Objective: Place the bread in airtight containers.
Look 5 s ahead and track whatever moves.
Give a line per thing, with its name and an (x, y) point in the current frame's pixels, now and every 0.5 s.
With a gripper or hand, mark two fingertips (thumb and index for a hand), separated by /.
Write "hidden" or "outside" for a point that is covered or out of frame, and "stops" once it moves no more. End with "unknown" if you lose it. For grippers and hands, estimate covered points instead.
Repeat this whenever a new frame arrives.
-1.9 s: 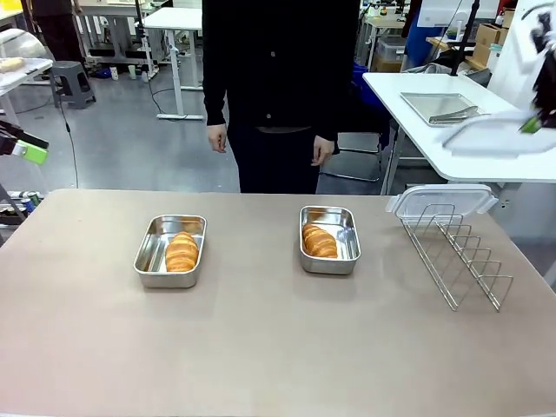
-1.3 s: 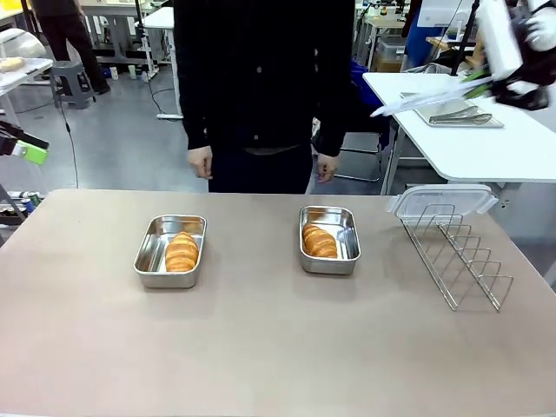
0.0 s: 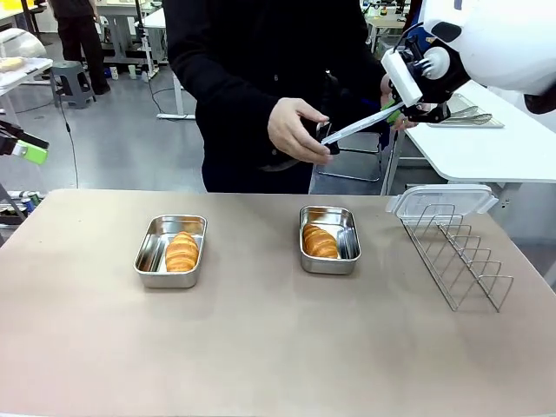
clear plastic lid: (365, 123) (366, 121) (366, 120) (359, 116) (314, 114) (285, 115) (219, 164) (172, 241) stops
hand on the left: (328, 119)/(329, 152) (332, 123)/(333, 146) (336, 126)/(337, 140) (321, 125)/(325, 134) (272, 110)/(282, 122) (253, 102)/(261, 120) (192, 154)/(181, 165) (149, 228)/(126, 243) (149, 232)/(129, 247) (152, 231)/(138, 240) (172, 215)/(162, 226)
hand on the right: (385, 102)/(395, 125) (382, 102)/(392, 120) (380, 102)/(389, 116) (379, 99)/(371, 113) (337, 107)/(322, 119) (301, 108)/(292, 120) (260, 153)/(263, 169) (207, 225)/(217, 236) (204, 227)/(215, 239) (195, 232)/(203, 249) (174, 243)/(174, 268)
robot's right gripper: (384, 112)/(387, 119) (384, 112)/(388, 119) (381, 103)/(392, 125) (400, 78)/(408, 107) (481, 87)/(480, 127) (532, 133)/(530, 164) (535, 136)/(533, 167) (535, 138)/(533, 168) (535, 137)/(533, 168) (498, 135)/(496, 167) (467, 154)/(475, 182)

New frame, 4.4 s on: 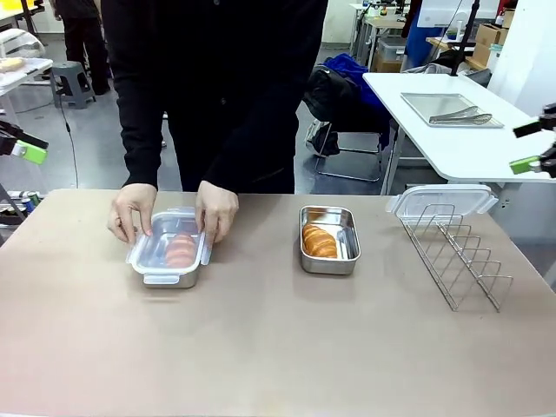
clear plastic lid: (442, 202) (442, 202) (442, 202) (442, 202) (442, 202) (444, 198) (470, 162) (482, 105) (457, 90) (421, 104) (384, 118)
hand on the left: (149, 234)/(133, 243) (168, 218)/(157, 229) (179, 202)/(171, 220) (180, 197)/(172, 219) (183, 200)/(177, 215) (177, 194)/(174, 201) (177, 189)/(174, 194) (185, 189)/(181, 194) (219, 176)/(216, 183) (271, 156)/(270, 164) (323, 136)/(324, 146)
hand on the right: (200, 230)/(208, 245) (178, 241)/(180, 264) (162, 250)/(160, 277) (161, 247)/(159, 270) (222, 199)/(219, 212) (280, 171)/(277, 178) (292, 174)/(290, 180) (296, 175)/(294, 181) (319, 162)/(319, 168) (353, 138)/(356, 147) (388, 115)/(393, 126)
robot's right gripper: (513, 136)/(510, 167) (467, 151)/(474, 180) (453, 165)/(466, 192) (433, 189)/(443, 209) (438, 193)/(440, 197) (441, 195)/(443, 200) (460, 164)/(461, 169) (517, 84)/(518, 91) (440, 88)/(442, 95) (377, 120)/(381, 126) (375, 121)/(378, 127)

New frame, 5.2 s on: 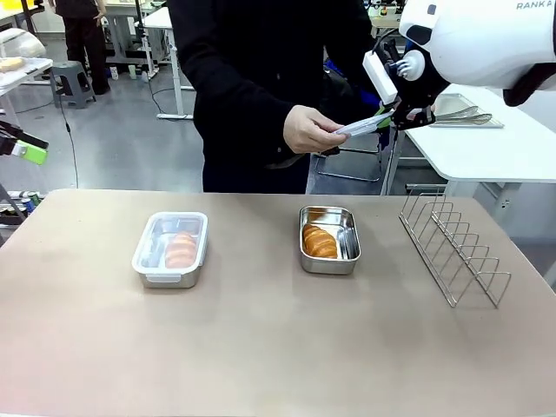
clear plastic lid: (369, 123) (370, 122) (370, 121) (363, 130) (333, 179) (329, 215) (328, 230) stops
hand on the left: (344, 128)/(346, 138) (346, 127)/(347, 137) (344, 126)/(346, 136) (333, 133)/(333, 143) (305, 168)/(296, 182) (301, 201)/(289, 218) (300, 218)/(287, 236) (297, 221)/(289, 238) (303, 219)/(300, 237) (316, 211)/(316, 232) (324, 207)/(325, 228)
hand on the right: (401, 106)/(408, 117) (404, 104)/(411, 116) (402, 103)/(407, 116) (392, 114)/(387, 129) (368, 165)/(369, 182) (357, 203)/(367, 215) (350, 217)/(365, 227) (345, 216)/(359, 227) (340, 211)/(350, 221) (329, 195)/(340, 206) (322, 186)/(334, 196)
robot's right gripper: (376, 121)/(379, 127) (377, 121)/(380, 127) (373, 107)/(388, 135) (395, 93)/(407, 132) (476, 98)/(479, 122) (519, 131)/(522, 148) stops

